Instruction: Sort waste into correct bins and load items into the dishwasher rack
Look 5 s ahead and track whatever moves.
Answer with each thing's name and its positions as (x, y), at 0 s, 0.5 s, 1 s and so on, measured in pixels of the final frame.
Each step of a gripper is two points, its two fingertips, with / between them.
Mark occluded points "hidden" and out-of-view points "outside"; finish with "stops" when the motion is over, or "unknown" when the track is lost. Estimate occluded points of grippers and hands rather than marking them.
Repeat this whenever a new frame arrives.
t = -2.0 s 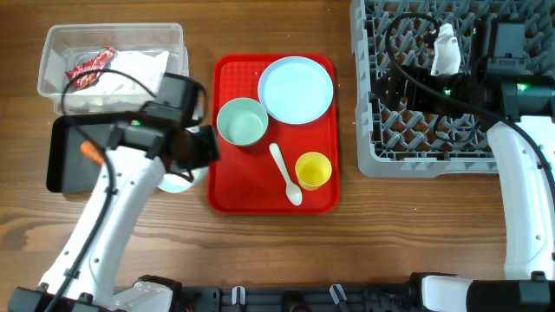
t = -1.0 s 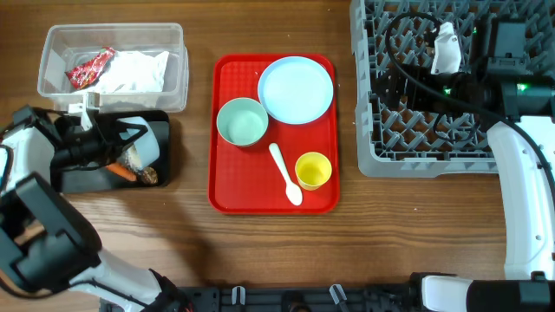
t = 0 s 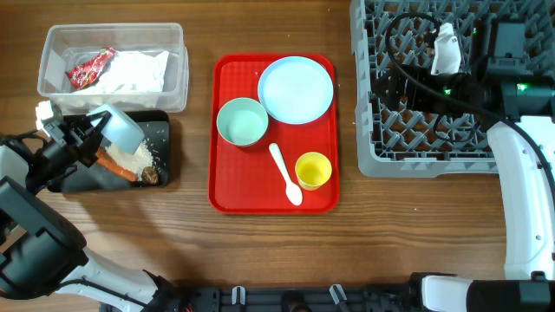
light blue bowl: (117, 129) (117, 129) (156, 143) (195, 157) (234, 172) (247, 179) stops
yellow cup: (313, 171) (313, 171) (313, 171) (313, 171) (313, 171) (313, 171) (313, 171) (313, 171) (303, 135) (293, 99) (286, 83)
robot's left gripper: (110, 114)/(110, 114) (110, 114)/(110, 114) (155, 108)/(155, 108) (238, 144)/(238, 144) (258, 172)/(258, 172) (258, 181)/(278, 186) (274, 147)/(302, 157) (291, 157)/(310, 166) (302, 160)/(302, 160) (275, 90)/(275, 90) (281, 83)/(281, 83)
robot's right gripper: (374, 87)/(412, 91) (374, 88)/(412, 92) (374, 88)/(412, 92) (374, 88)/(412, 92) (375, 88)/(414, 92) (375, 88)/(414, 92) (375, 88)/(414, 92) (375, 88)/(414, 92) (376, 87)/(416, 91) (354, 70)/(382, 61) (290, 92)/(310, 69)

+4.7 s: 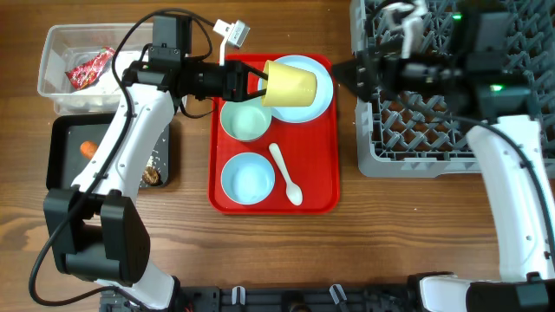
yellow cup: (289, 85) (284, 82) (292, 76) (306, 68) (321, 60) (353, 63) (385, 73) (403, 91) (430, 110) (467, 126) (489, 136)
robot's left gripper: (280, 85)/(280, 85) (281, 80)/(281, 80) (280, 79)/(280, 79) (281, 78)/(280, 80) (282, 78)/(282, 80) (282, 79)/(281, 81) (272, 87)/(278, 85) (238, 98)/(251, 96) (229, 102)/(244, 100) stops
robot's right gripper: (324, 75)/(349, 57) (283, 94)/(301, 71) (281, 92)/(292, 77) (281, 91)/(292, 76) (306, 79)/(316, 68) (362, 61)/(377, 60) (386, 75)/(409, 80) (400, 90)/(424, 100) (424, 110)/(453, 122) (458, 118)/(486, 134) (489, 119)/(511, 139)

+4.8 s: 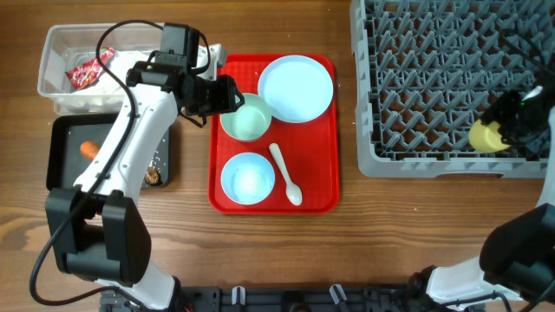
light blue plate: (296, 89) (296, 89) (296, 89) (296, 89) (296, 89) (296, 89) (296, 89) (296, 89) (293, 91) (288, 87) (334, 37)
green bowl: (245, 117) (245, 117) (245, 117) (245, 117) (245, 117) (245, 117) (245, 117) (245, 117) (243, 119) (234, 129) (234, 129)
robot's left gripper: (228, 103)/(243, 101) (240, 106)/(255, 105) (246, 108)/(263, 108) (245, 108)/(263, 108) (238, 112)/(267, 112) (210, 100)/(243, 99) (173, 101)/(211, 94) stops
robot's right gripper: (487, 123)/(510, 143) (480, 122)/(501, 141) (485, 120)/(505, 139) (484, 101)/(517, 132) (471, 59)/(512, 85) (348, 43)/(384, 49) (305, 87)/(328, 91) (313, 101)/(330, 104) (319, 106)/(323, 107) (321, 96)/(322, 97) (372, 23)/(373, 23)

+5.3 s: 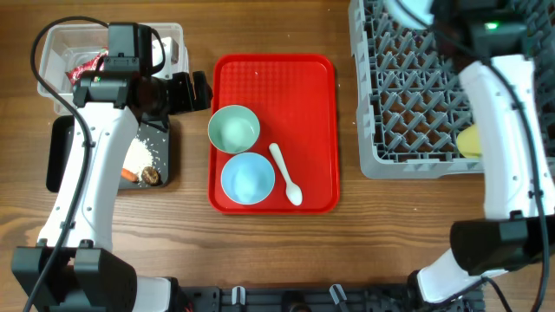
light blue plate: (421, 0) (503, 9) (493, 29) (481, 39) stops
green bowl: (234, 129) (234, 129) (234, 129) (234, 129) (234, 129) (234, 129) (234, 129) (251, 115) hidden hidden (436, 6)
robot's left gripper: (169, 101)/(211, 94) (169, 101)/(211, 94) (169, 100)/(211, 93) (169, 100)/(211, 93) (169, 100)/(211, 93) (168, 95)/(208, 82) (140, 102)/(174, 74) (137, 108)/(170, 79) stops
robot's right gripper: outside outside (543, 17)/(544, 17) (494, 25)/(537, 24) (473, 10)/(530, 18) (318, 62)/(355, 61) (245, 124)/(270, 123) (263, 127)/(263, 127) (398, 10)/(398, 10) outside outside

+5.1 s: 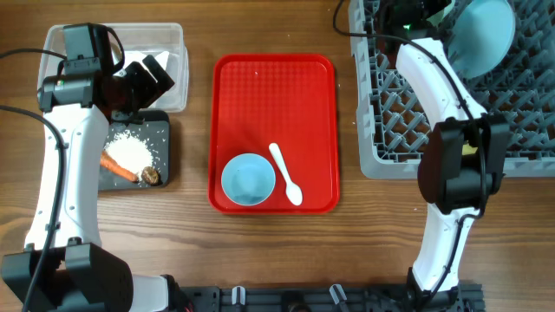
light blue bowl: (248, 179) (248, 179) (248, 179) (248, 179) (248, 179) (248, 179) (248, 179) (252, 179) (255, 179) (259, 133) (316, 46)
green bowl: (436, 6) (443, 8) (433, 16) (416, 33) (409, 39) (405, 43) (401, 47) (401, 47) (401, 47) (401, 47) hidden
robot's right gripper: outside outside (446, 2)/(446, 2) (415, 18)/outside (380, 20)/outside (369, 14)/outside (254, 143)/(283, 124) (267, 187)/(283, 179) (275, 168)/(280, 166) (278, 147)/(278, 147) (390, 36)/(390, 36)

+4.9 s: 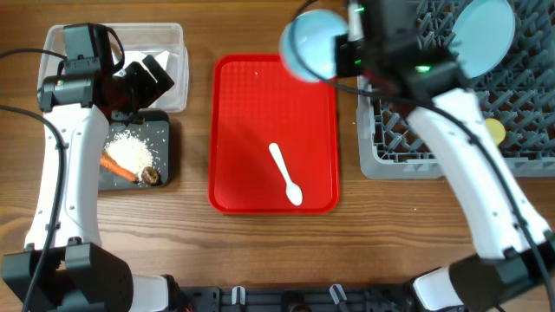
light blue bowl: (316, 46) hidden (452, 61) (454, 68) (464, 73) (460, 74) (457, 74) (442, 77) hidden (408, 107) (408, 107)
robot's right gripper: (357, 41)/(357, 41) (473, 39)/(473, 39) (468, 56)/(469, 56) (462, 64)/(462, 64) (475, 68)/(475, 68) (471, 70)/(471, 70) (466, 70)/(466, 70) (456, 74)/(457, 74) (393, 91)/(430, 71) (344, 104)/(387, 90) (267, 144)/(301, 128)

